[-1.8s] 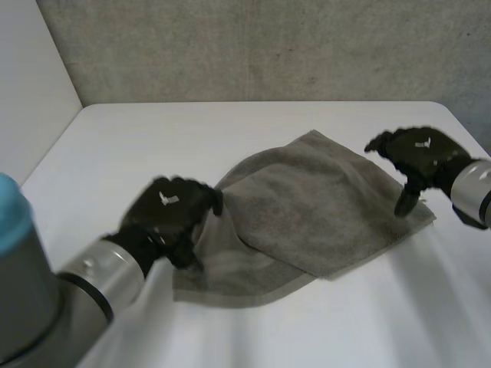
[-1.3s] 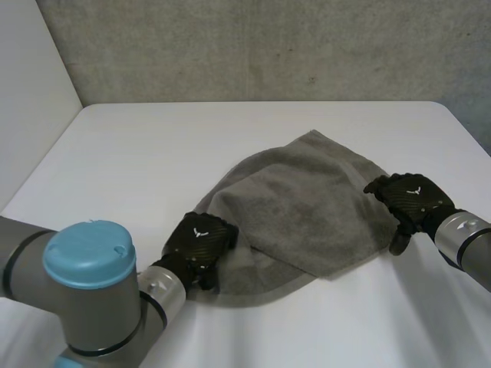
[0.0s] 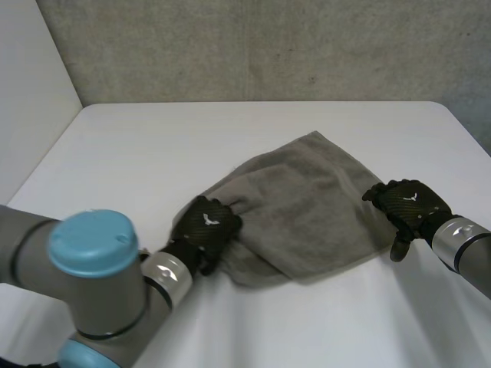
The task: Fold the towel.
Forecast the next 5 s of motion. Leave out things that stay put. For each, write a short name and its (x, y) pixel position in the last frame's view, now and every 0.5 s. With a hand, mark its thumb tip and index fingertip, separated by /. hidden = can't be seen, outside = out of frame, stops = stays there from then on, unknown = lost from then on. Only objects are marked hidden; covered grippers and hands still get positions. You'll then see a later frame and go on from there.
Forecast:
grey towel: (290, 212) (264, 212) (239, 212) (230, 213) (230, 212) (229, 211) (230, 211) (239, 213) (246, 214) stops
left hand: (208, 271)/(236, 231) (184, 261)/(213, 215) (160, 250)/(189, 199) (173, 263)/(200, 210) (176, 261)/(202, 212) (177, 263)/(204, 214) (179, 273)/(206, 224) (188, 290)/(208, 246) (197, 284)/(213, 249) (205, 275)/(223, 244) (200, 266)/(217, 239)
right hand: (396, 258)/(364, 199) (379, 267)/(346, 208) (363, 277)/(327, 217) (351, 268)/(326, 221) (352, 257)/(335, 220) (349, 241)/(334, 220) (363, 230)/(350, 209) (415, 197)/(405, 177) (421, 201)/(411, 182) (419, 205)/(409, 185) (418, 207)/(408, 187)

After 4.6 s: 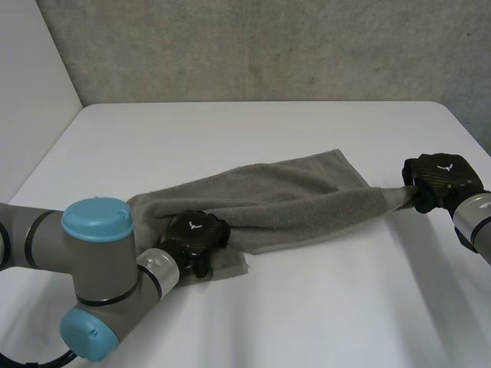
grey towel: (246, 215) (246, 215) (246, 215) (248, 215) (251, 215) (264, 219) (276, 223) (286, 225) (285, 226) (286, 210) (283, 183)
left hand: (206, 276)/(223, 245) (199, 264)/(215, 238) (206, 272)/(224, 243) (210, 272)/(229, 242) (210, 270)/(230, 238) (191, 261)/(214, 219) (173, 252)/(198, 200) (170, 232)/(194, 166) (180, 261)/(191, 225) (172, 191)/(185, 163) (169, 129)/(178, 102)
right hand: (419, 205)/(409, 186) (417, 208)/(407, 188) (417, 209)/(407, 189) (417, 210)/(407, 191) (419, 211)/(408, 192) (429, 211)/(418, 192) (440, 210)/(427, 191) (448, 212)/(433, 192) (437, 218)/(423, 197) (469, 161)/(457, 143) (434, 111)/(423, 93)

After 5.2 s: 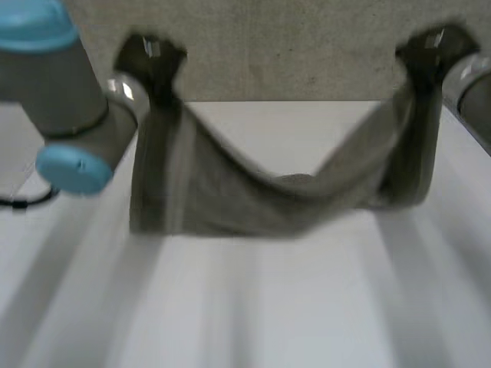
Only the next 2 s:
grey towel: (282, 173) (276, 129) (289, 187) (293, 210) (292, 203)
left hand: (168, 107)/(175, 81) (156, 126)/(165, 111) (123, 190)/(133, 171) (119, 204)/(131, 184) (147, 175)/(155, 159)
right hand: (422, 94)/(410, 75) (404, 135)/(391, 116) (448, 209)/(431, 190) (459, 217)/(440, 203) (438, 191)/(424, 178)

